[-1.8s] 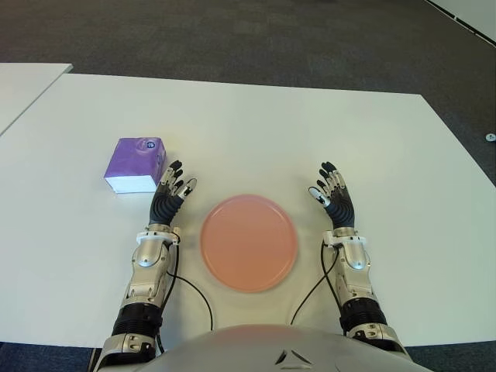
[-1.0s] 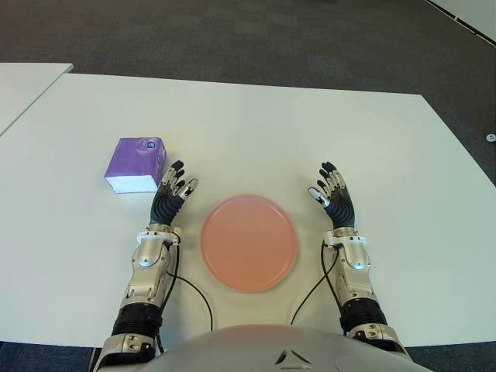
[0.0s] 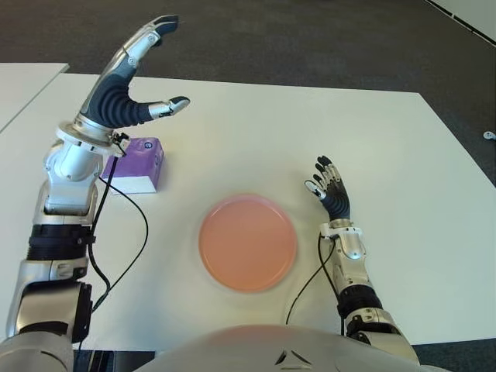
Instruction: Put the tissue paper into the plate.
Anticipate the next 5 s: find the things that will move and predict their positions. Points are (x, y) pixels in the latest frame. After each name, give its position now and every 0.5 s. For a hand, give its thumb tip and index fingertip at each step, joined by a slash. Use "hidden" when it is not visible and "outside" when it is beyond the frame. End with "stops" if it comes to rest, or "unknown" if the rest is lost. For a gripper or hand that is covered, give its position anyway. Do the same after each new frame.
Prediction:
left robot hand: (188, 101)/(177, 19) (171, 112)/(166, 42) (151, 136)/(153, 81) (136, 171)/(144, 130) (131, 182)/(139, 144) (136, 192)/(145, 156) (141, 189)/(151, 152) (149, 186)/(157, 148) (153, 183)/(161, 145) stops

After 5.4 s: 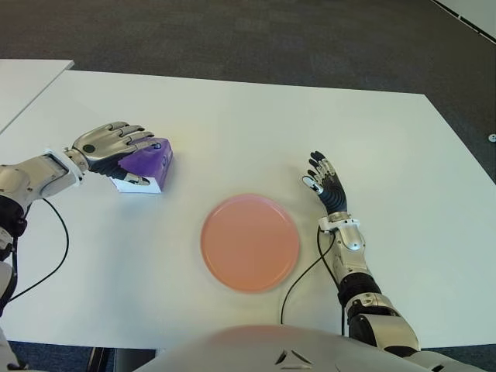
purple tissue pack: (142, 164) (142, 164) (142, 164) (143, 164) (143, 164) (143, 164) (142, 164) (134, 165) (126, 166) stops
left robot hand: (150, 183)/(160, 145) (147, 183)/(155, 145) (151, 180)/(160, 141) (155, 178)/(162, 138) (158, 181)/(164, 142) (159, 184)/(166, 147) (160, 187)/(167, 150) (155, 185)/(158, 148) (150, 183)/(146, 146) (155, 182)/(142, 146) (161, 178)/(141, 145)
right robot hand: (304, 177)/(314, 153) (303, 179)/(312, 154) (303, 181)/(312, 156) (302, 182)/(312, 156) (302, 183)/(311, 157) (302, 185)/(311, 158) (302, 186)/(310, 159) (301, 187)/(310, 160) (301, 189)/(310, 161) (303, 192)/(310, 162) (306, 194)/(312, 164)

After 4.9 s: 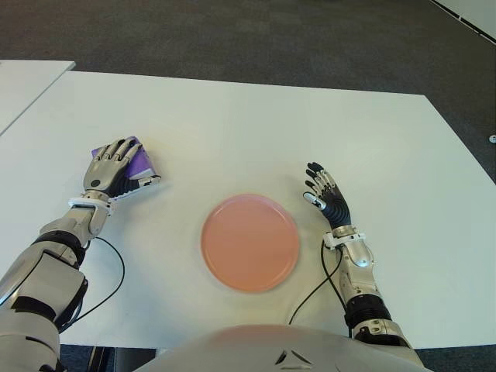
purple tissue pack: (125, 167) (123, 167) (123, 169) (122, 170) (123, 170) (124, 169) (122, 169) (115, 172) (111, 174) stops
left robot hand: (160, 178)/(141, 145) (161, 177)/(139, 145) (159, 182)/(140, 148) (157, 188)/(141, 152) (154, 191)/(143, 153) (153, 191)/(145, 152) (150, 191)/(143, 152) (148, 188)/(132, 153) (146, 183)/(126, 152) (145, 179)/(123, 151) (145, 174)/(120, 149)
right robot hand: (305, 194)/(311, 164) (314, 197)/(319, 167) (317, 199)/(322, 169) (319, 201)/(323, 171) (318, 202)/(322, 171) (318, 203)/(323, 171) (319, 203)/(323, 171) (321, 204)/(324, 173) (324, 204)/(328, 173) stops

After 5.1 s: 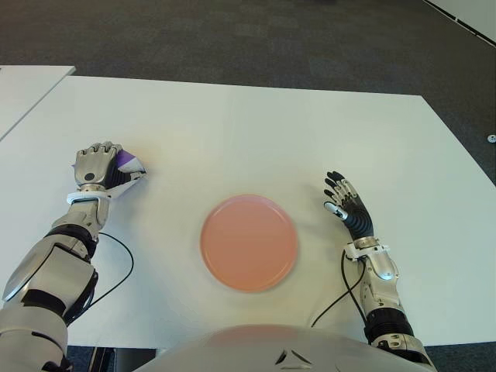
purple tissue pack: (109, 171) (108, 170) (130, 145) (177, 113) (237, 157) (241, 193) (239, 216) (240, 223) (248, 221) (250, 219) (256, 220)
left robot hand: (145, 174)/(120, 149) (144, 171)/(119, 146) (166, 148)/(143, 118) (211, 124)/(194, 82) (261, 183)/(265, 134) (261, 222)/(275, 177) (257, 248)/(277, 206) (256, 255)/(277, 216) (266, 252)/(283, 212) (267, 248)/(286, 208) (262, 251)/(299, 207)
right robot hand: (325, 203)/(330, 173) (325, 203)/(330, 172) (326, 199)/(330, 169) (327, 193)/(330, 165) (326, 192)/(332, 166) stops

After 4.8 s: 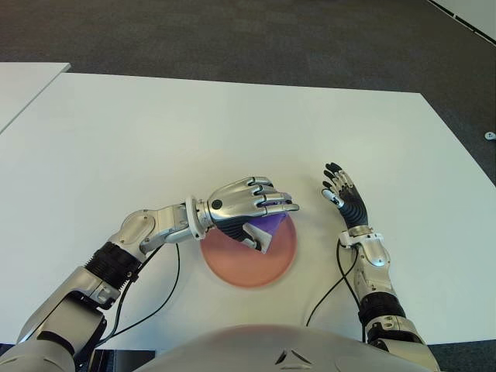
left robot hand: (261, 250)/(298, 208) (263, 255)/(301, 206) (262, 255)/(299, 205) (259, 244)/(291, 184) (214, 173)/(221, 121) (158, 87)/(136, 48) (175, 131)/(150, 103) (186, 160)/(162, 137) (193, 168)/(172, 146) (200, 176)/(182, 156) (195, 176)/(177, 158)
right robot hand: (323, 191)/(329, 164) (322, 192)/(328, 164) (322, 193)/(327, 164) (322, 190)/(326, 162) (320, 188)/(324, 161) (317, 187)/(323, 160) (314, 185)/(320, 159) stops

